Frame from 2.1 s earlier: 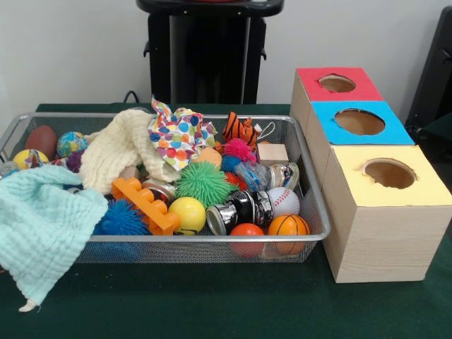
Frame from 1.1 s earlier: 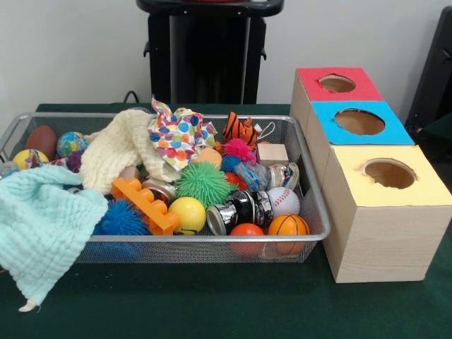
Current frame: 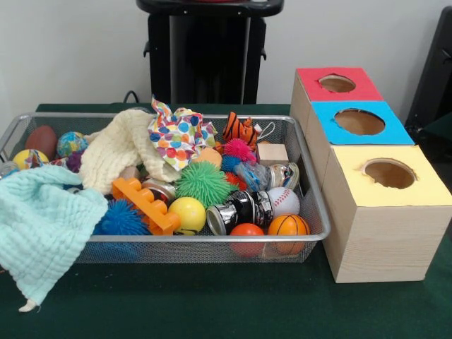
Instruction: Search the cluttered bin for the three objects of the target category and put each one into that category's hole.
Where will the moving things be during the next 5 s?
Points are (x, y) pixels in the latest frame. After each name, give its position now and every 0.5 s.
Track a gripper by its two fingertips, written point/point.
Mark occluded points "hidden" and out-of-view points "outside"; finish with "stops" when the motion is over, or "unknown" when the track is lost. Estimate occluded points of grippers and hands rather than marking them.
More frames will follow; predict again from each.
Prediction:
gripper: outside outside outside outside (169, 9)/(169, 9) (177, 16)/(177, 16) (175, 4)/(175, 4) outside (176, 1)/(176, 1) (178, 11)/(178, 11) (188, 48)/(188, 48)

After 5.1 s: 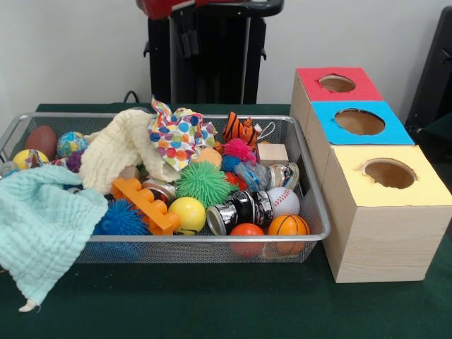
gripper: (189, 53)/(189, 53) (185, 98)/(185, 98) (169, 128)/(169, 128) (155, 126)/(155, 126) (131, 98)/(131, 98) (136, 76)/(136, 76) (136, 68)/(136, 68) (148, 80)/(148, 80) (171, 108)/(171, 108) (178, 114)/(178, 114) (170, 109)/(170, 109)

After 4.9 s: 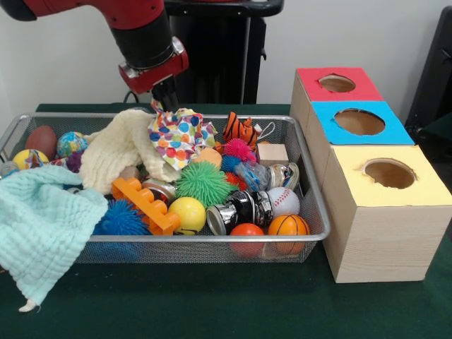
gripper: (171, 109)/(171, 109) (158, 103)/(158, 103) (151, 105)/(151, 105) (161, 113)/(161, 113) (158, 113)/(158, 113) (151, 110)/(151, 110) (139, 100)/(139, 100) (125, 112)/(125, 112) (123, 124)/(123, 124) (110, 117)/(110, 117) (77, 80)/(77, 80)

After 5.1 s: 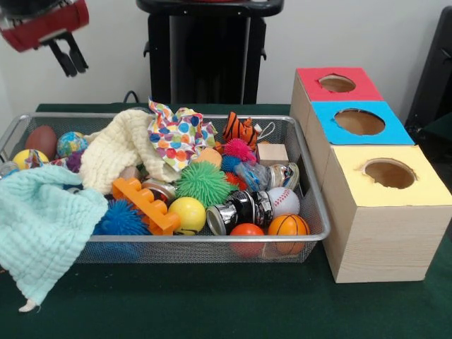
gripper: (73, 74)/(73, 74) outside outside outside outside outside outside outside outside (195, 26)/(195, 26) (191, 47)/(191, 47)

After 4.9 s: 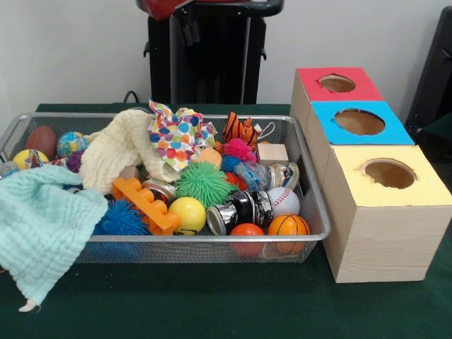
gripper: (192, 43)/(192, 43) (183, 59)/(183, 59) (173, 74)/(173, 74) (167, 90)/(167, 90) (149, 100)/(149, 100) (125, 104)/(125, 104) (107, 91)/(107, 91) (106, 61)/(106, 61) (118, 56)/(118, 56) (120, 53)/(120, 53) (121, 52)/(121, 52)

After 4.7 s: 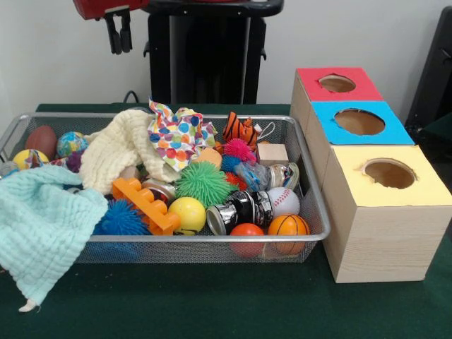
gripper: (120, 53)/(120, 53) (121, 52)/(121, 52) (123, 52)/(123, 52) (125, 52)/(125, 52) (151, 76)/(151, 76) (168, 96)/(168, 96) (172, 106)/(172, 106) (169, 113)/(169, 113) (168, 116)/(161, 119) (172, 113)/(153, 124) (159, 106)/(139, 117)

